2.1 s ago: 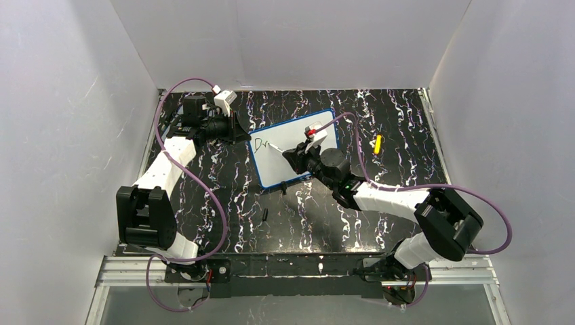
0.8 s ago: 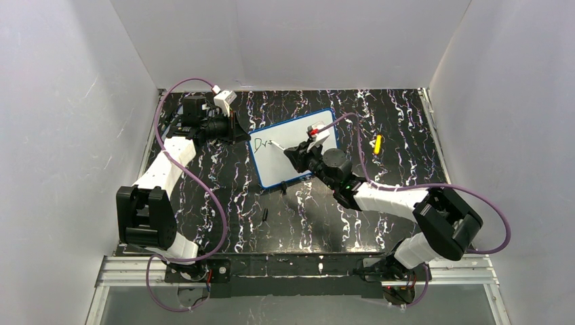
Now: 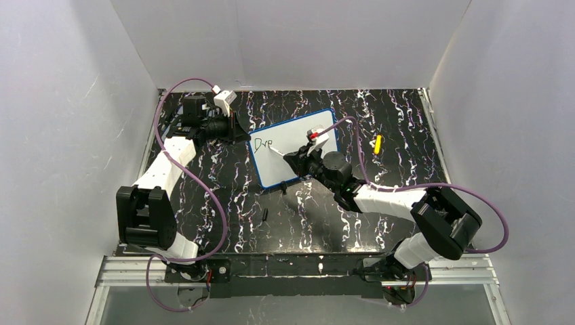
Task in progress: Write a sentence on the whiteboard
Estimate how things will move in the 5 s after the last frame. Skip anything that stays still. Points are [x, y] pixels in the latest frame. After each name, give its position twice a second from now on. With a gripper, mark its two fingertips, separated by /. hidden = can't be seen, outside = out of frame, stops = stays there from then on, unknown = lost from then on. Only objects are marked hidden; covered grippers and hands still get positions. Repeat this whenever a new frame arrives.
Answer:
white marker pen: [284, 156] [288, 154] [290, 152] [288, 153] [290, 155] [290, 153] [291, 154] [292, 154] [294, 151] [294, 153] [293, 155]
robot's right gripper: [286, 154]/[287, 153] [290, 152]/[292, 151] [292, 150]/[294, 149] [290, 151]/[292, 150] [291, 154]/[293, 153] [292, 151]/[293, 150] [292, 150]/[294, 149] [294, 152]/[296, 151] [295, 148]/[297, 147] [294, 149]/[296, 148] [295, 154]/[297, 153]

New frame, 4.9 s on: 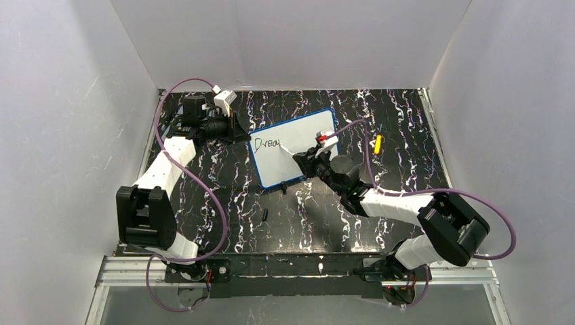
white marker pen: [293, 155] [293, 153] [295, 152] [296, 153] [297, 152] [298, 148] [300, 152] [303, 150] [306, 148] stops
robot's right gripper: [295, 154]/[297, 153] [295, 150]/[297, 150] [297, 148]/[298, 147] [299, 153]/[300, 152] [298, 149]/[300, 149] [300, 146]/[302, 146] [302, 150]/[303, 149] [305, 151]/[307, 150] [309, 146]/[311, 146] [306, 143]/[308, 142] [303, 144]/[305, 143]

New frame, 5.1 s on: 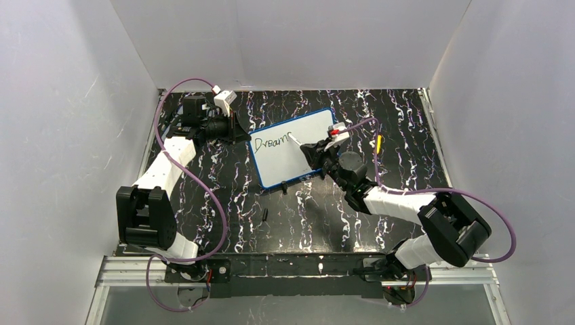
white marker pen: [301, 145] [304, 149] [305, 154] [308, 148] [317, 143] [316, 144] [315, 144] [316, 145] stops
robot's right gripper: [303, 145]/[304, 144] [306, 147]/[308, 147] [306, 153]/[308, 152] [308, 149]/[309, 148] [318, 142]/[320, 142] [317, 140]/[319, 140] [316, 145]/[318, 144] [318, 146]/[320, 145] [318, 141]/[320, 140] [319, 143]/[320, 143] [322, 145]/[324, 145]

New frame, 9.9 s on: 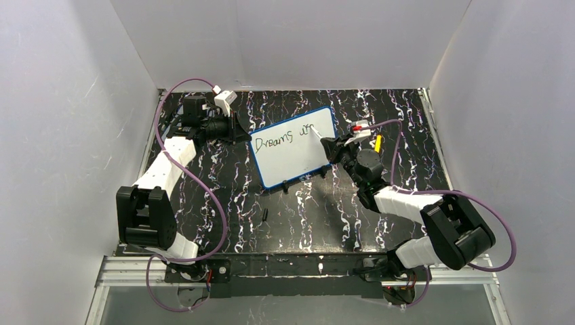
white marker pen: [322, 139] [324, 141] [327, 144] [325, 145] [316, 154] [295, 169] [284, 174] [284, 177] [283, 175] [280, 168] [282, 169]
robot's right gripper: [323, 138]/[325, 138] [324, 145]/[326, 144] [329, 142]/[331, 142] [326, 143]/[328, 142] [320, 151]/[322, 151] [291, 175]/[293, 174] [282, 168]/[283, 167] [286, 178]/[288, 177] [286, 176]/[287, 175] [280, 167]/[282, 166] [286, 166]/[288, 165]

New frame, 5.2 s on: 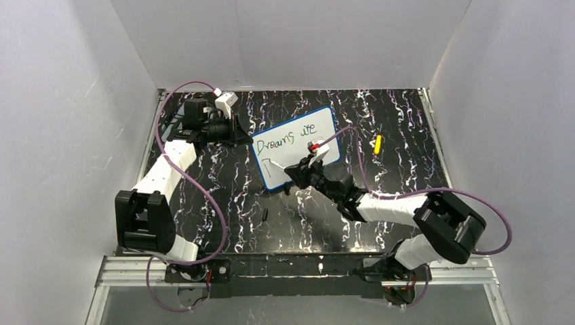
white marker pen: [285, 170] [287, 175] [289, 173] [292, 174] [294, 177] [293, 175] [293, 172] [294, 173] [294, 176] [294, 177] [300, 169]
robot's right gripper: [286, 168]/[288, 167] [284, 175]/[286, 174] [290, 171]/[291, 170] [289, 171]/[291, 170] [296, 174]/[298, 173] [290, 168]/[291, 167] [291, 169]/[293, 168] [296, 172]/[297, 172] [294, 175]/[296, 174] [294, 176]/[296, 175] [301, 167]/[303, 166]

